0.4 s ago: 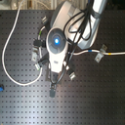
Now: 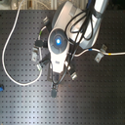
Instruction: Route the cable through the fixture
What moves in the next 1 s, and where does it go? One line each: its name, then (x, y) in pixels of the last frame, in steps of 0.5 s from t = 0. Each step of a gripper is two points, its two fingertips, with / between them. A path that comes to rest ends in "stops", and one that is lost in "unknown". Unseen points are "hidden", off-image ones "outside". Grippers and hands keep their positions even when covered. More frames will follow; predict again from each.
robot's right gripper: (61, 52)/(61, 51) (60, 53)/(60, 52) (59, 57)/(59, 56)

